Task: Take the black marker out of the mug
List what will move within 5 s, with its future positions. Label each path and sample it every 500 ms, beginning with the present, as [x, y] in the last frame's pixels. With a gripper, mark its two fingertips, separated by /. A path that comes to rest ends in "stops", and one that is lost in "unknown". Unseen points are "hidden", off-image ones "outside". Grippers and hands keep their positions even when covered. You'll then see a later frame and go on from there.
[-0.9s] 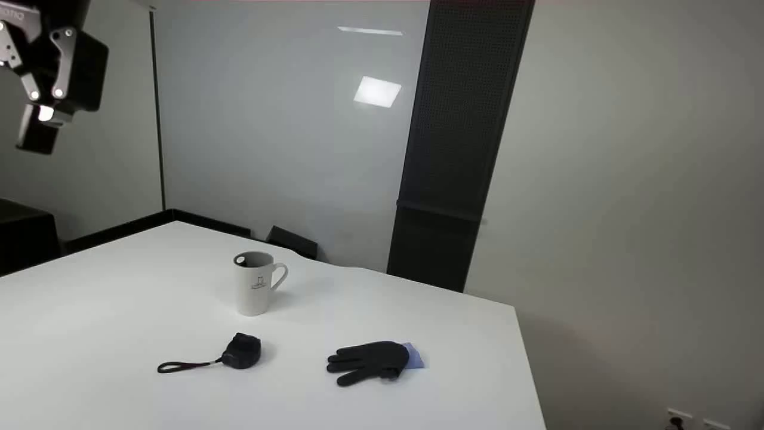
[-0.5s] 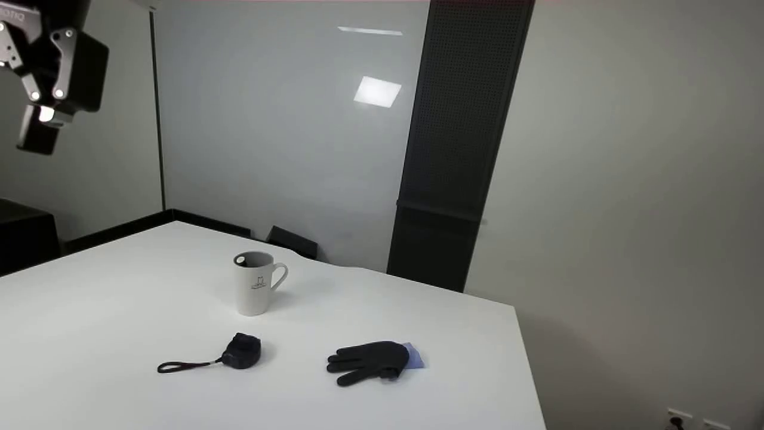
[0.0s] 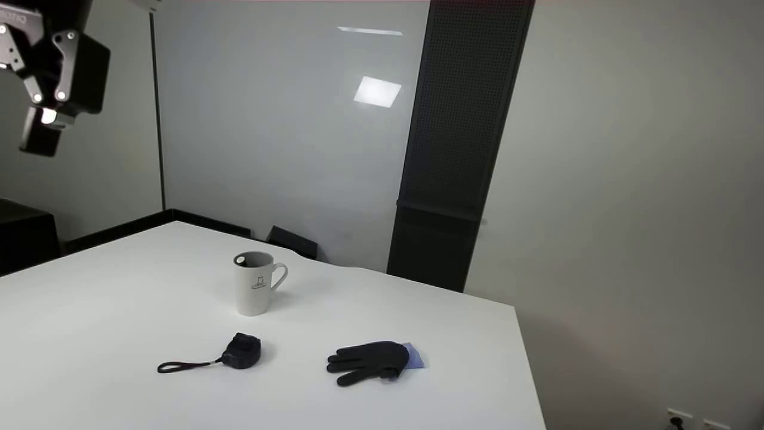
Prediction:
gripper: [37, 152]/outside [134, 199]/[58, 183] [227, 232]/[164, 223] [266, 242]/[213, 238] [270, 240]/[223, 239] [256, 242]/[211, 244] [257, 242]/[212, 244] [270, 231]/[228, 240] [270, 242]/[229, 250] [268, 246]/[228, 255] [267, 248]/[227, 256]

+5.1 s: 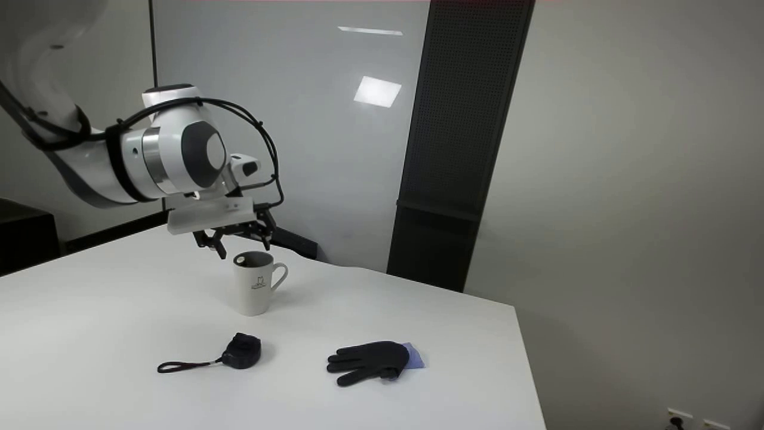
black marker: [251, 282] [251, 282] [255, 282] [258, 280] [264, 263] [275, 224] [299, 240] [291, 295] [279, 355] [271, 381] [280, 392]
white mug: [255, 283] [256, 283] [260, 282] [262, 282] [264, 282] [271, 280] stops
gripper: [267, 248]/[227, 256] [264, 251]/[230, 257] [257, 258]/[240, 260] [256, 259]/[244, 260] [263, 237]/[252, 239] [270, 198]/[259, 200] [294, 203]/[282, 206] [312, 270]/[298, 273] [295, 317]/[280, 316] [291, 339]/[276, 335] [302, 329]/[280, 323]

